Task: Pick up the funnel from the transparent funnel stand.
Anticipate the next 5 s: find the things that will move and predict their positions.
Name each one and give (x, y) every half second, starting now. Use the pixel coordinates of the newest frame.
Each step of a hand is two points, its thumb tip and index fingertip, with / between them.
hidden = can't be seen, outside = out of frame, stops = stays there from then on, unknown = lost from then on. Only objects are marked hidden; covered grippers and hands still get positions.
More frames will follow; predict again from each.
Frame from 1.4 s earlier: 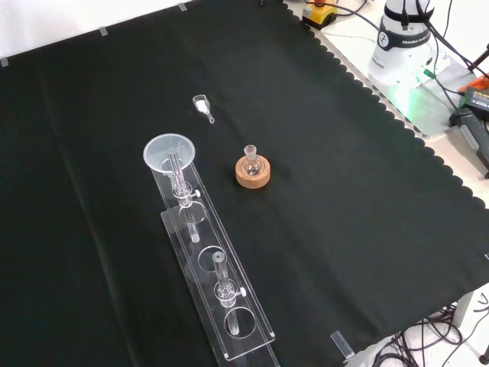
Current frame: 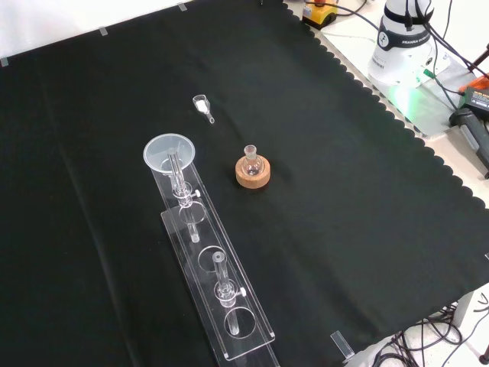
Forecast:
white five-fingered robot hand: outside outside (225, 22)/(138, 0) (206, 66)/(113, 40) (196, 105)/(104, 87) (209, 135)/(116, 121) (212, 161)/(121, 153) (208, 172)/(121, 164) (204, 181)/(122, 171) (201, 180)/(125, 168) (197, 175)/(131, 161)

